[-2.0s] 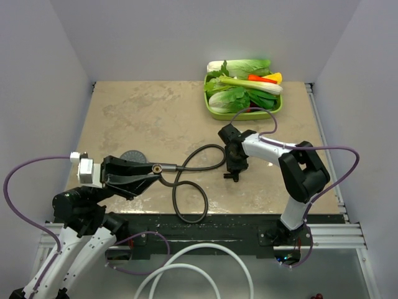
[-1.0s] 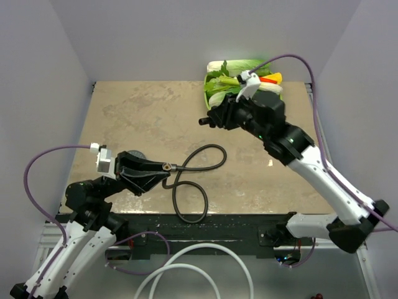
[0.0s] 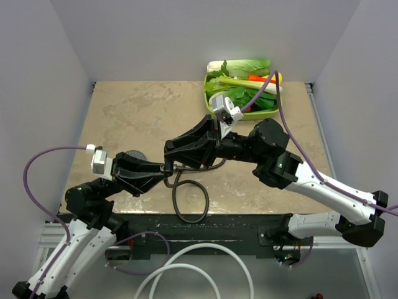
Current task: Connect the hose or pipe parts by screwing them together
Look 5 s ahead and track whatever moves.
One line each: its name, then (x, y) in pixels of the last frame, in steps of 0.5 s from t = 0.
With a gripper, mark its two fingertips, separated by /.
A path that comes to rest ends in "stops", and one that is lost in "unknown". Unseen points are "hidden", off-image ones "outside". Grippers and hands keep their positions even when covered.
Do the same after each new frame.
black T-shaped valve fitting: (169, 158) (165, 162) (161, 165) (161, 166) (161, 165) (162, 164) (165, 161) (168, 157) (162, 155) stops
robot's left gripper: (167, 166)/(167, 172) (165, 166)/(165, 173) (164, 167)/(164, 173) (165, 167)/(165, 174) (166, 167)/(166, 173) (167, 165)/(167, 171) (167, 163)/(167, 169) (167, 161)/(167, 167) (164, 158)/(165, 164) (164, 159)/(164, 165) (167, 161)/(167, 167)
robot's right gripper: (165, 152)/(165, 144) (160, 158)/(160, 149) (156, 160)/(156, 152) (156, 161)/(156, 153) (156, 160)/(157, 152) (158, 159)/(158, 152) (160, 156)/(161, 149) (164, 153)/(166, 147) (155, 148)/(157, 142) (158, 150)/(160, 144) (155, 152)/(156, 146)

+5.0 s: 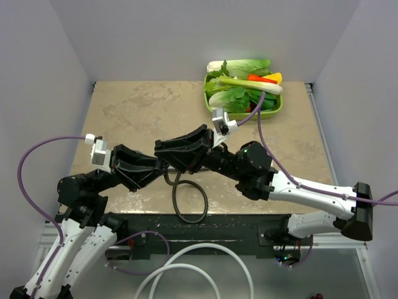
black T-shaped valve fitting: (160, 156) (160, 158) (159, 158) (158, 159) (158, 163) (157, 164) (155, 164) (156, 165) (156, 165) (155, 164) (156, 161)
robot's left gripper: (167, 161)/(167, 167) (165, 163)/(165, 170) (162, 161)/(162, 167) (159, 162)/(159, 168) (158, 163)/(158, 169) (158, 164)/(158, 171) (157, 165)/(157, 171) (157, 166)/(157, 172) (158, 166)/(157, 172) (158, 166)/(158, 173) (160, 164)/(160, 170)

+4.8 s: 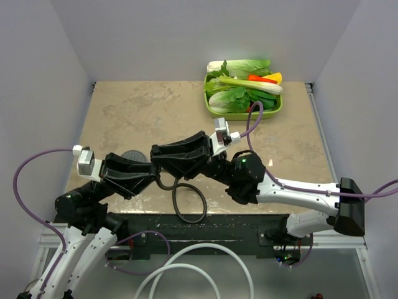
black T-shaped valve fitting: (155, 162) (158, 160) (158, 158) (161, 157) (163, 158) (156, 177) (157, 189) (172, 213) hidden hidden hidden
robot's left gripper: (159, 165)/(159, 172) (161, 164)/(161, 169) (162, 163)/(162, 168) (163, 162)/(164, 168) (163, 162)/(164, 167) (161, 156)/(163, 161) (151, 144)/(153, 149) (162, 143)/(166, 146) (158, 146)/(162, 148) (157, 151)/(161, 154) (156, 152)/(160, 155)
robot's right gripper: (151, 156)/(152, 149) (152, 156)/(154, 149) (153, 155)/(156, 149) (155, 154)/(160, 149) (157, 153)/(162, 149) (157, 150)/(164, 148) (150, 180)/(150, 180) (186, 149)/(186, 149) (170, 202)/(176, 197) (171, 217)/(175, 211) (171, 212)/(172, 211)

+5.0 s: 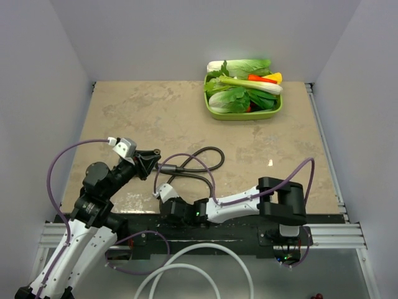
black T-shaped valve fitting: hidden hidden hidden hidden hidden hidden (236, 176) (238, 176) (242, 175) (244, 173) (243, 170)
robot's left gripper: (156, 152)/(160, 155) (156, 152)/(160, 155) (157, 157)/(161, 160) (158, 157)/(162, 160) (159, 158)/(163, 161) (159, 158)/(163, 161) (159, 158)/(163, 161) (159, 157)/(163, 160) (159, 156)/(162, 159) (158, 155)/(162, 159) (167, 161)/(169, 165)
robot's right gripper: (173, 211)/(175, 210) (205, 165)/(207, 164) (217, 173)/(231, 161) (215, 168)/(235, 166) (224, 183)/(238, 186) (236, 179)/(250, 182) (254, 171)/(257, 172) (231, 180)/(232, 180) (242, 180)/(243, 181) (253, 172)/(259, 175) (241, 158)/(261, 168)

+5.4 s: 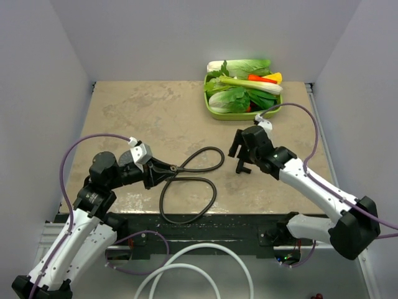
black T-shaped valve fitting: (243, 167) (243, 167) (243, 167) (242, 167) (234, 164) (200, 152) (179, 149) (172, 158) (166, 163) (161, 165) (162, 165)
robot's left gripper: (173, 167)/(175, 172) (176, 169)/(177, 175) (175, 173)/(176, 178) (174, 172)/(175, 178) (172, 172)/(173, 178) (174, 177)/(175, 182) (170, 178)/(170, 185) (166, 180)/(165, 187) (168, 175)/(167, 182) stops
robot's right gripper: (230, 151)/(247, 155) (223, 156)/(245, 157) (236, 159)/(256, 162) (236, 162)/(246, 163) (232, 161)/(236, 161) (197, 124)/(200, 120) (170, 159)/(169, 151) (170, 165)/(168, 157) (162, 167)/(160, 161) stops

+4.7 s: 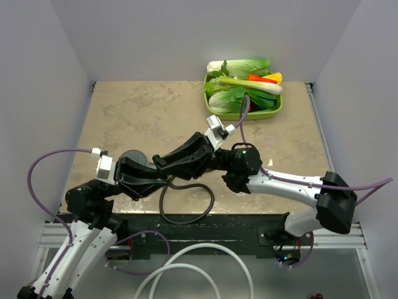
black T-shaped valve fitting: (161, 166) (163, 165) (165, 164) (165, 165) (165, 166) (165, 164) (166, 163) (168, 161) (169, 159) stops
robot's left gripper: (168, 173)/(168, 180) (168, 174)/(168, 180) (168, 173)/(168, 180) (168, 173)/(168, 180) (169, 174)/(169, 180) (169, 174)/(169, 180) (169, 171)/(169, 177) (170, 168)/(170, 173) stops
robot's right gripper: (160, 168)/(158, 162) (162, 167)/(160, 161) (164, 167)/(162, 160) (162, 167)/(160, 161) (163, 167)/(162, 161) (165, 166)/(163, 160) (164, 162)/(164, 156) (164, 161)/(165, 155) (163, 159)/(164, 153) stops

